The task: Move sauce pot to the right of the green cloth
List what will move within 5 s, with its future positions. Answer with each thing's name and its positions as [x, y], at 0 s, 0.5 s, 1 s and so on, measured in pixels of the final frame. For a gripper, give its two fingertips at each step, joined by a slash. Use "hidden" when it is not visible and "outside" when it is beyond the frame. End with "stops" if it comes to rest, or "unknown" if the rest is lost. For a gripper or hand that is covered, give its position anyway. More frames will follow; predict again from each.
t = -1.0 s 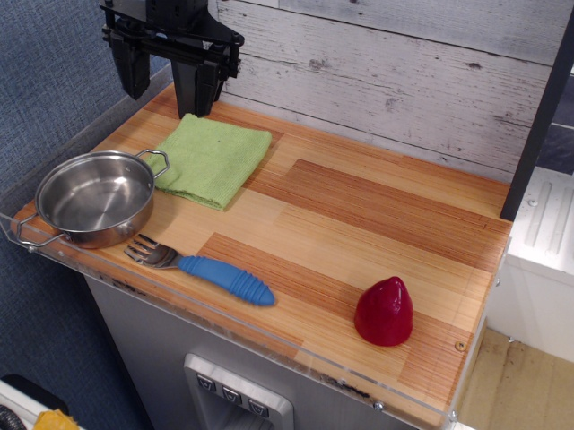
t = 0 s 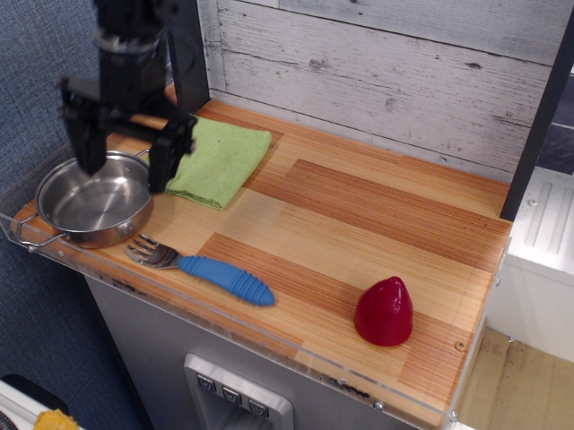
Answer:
silver sauce pot: [95, 199] [95, 199] [95, 199] [95, 199] [83, 201] [63, 177] [109, 136] [195, 141] [280, 146] [329, 166] [345, 174]
black robot gripper: [91, 173]/[157, 192] [100, 208]/[161, 226] [106, 227]/[164, 248] [104, 229]/[151, 247] [108, 223]/[131, 235] [99, 195]/[117, 205] [149, 158]/[165, 167] [232, 163]/[248, 172] [316, 168]/[331, 177] [362, 189]/[378, 199] [377, 196]/[391, 206]

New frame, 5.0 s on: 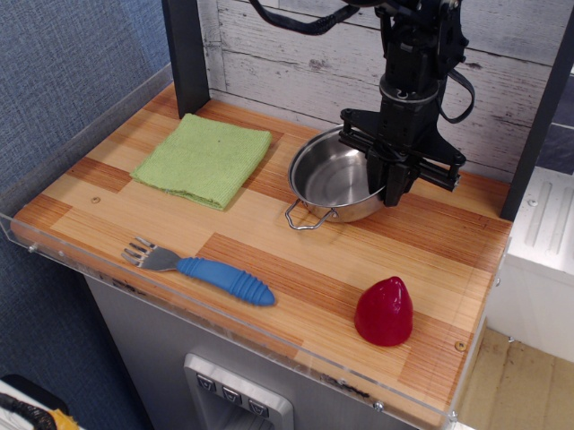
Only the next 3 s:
black robot gripper: [377, 196]/[391, 206] [376, 196]/[400, 210] [354, 165]/[412, 189] [268, 130]/[329, 157] [187, 129]/[257, 159] [67, 152]/[147, 168] [20, 167]/[105, 176]

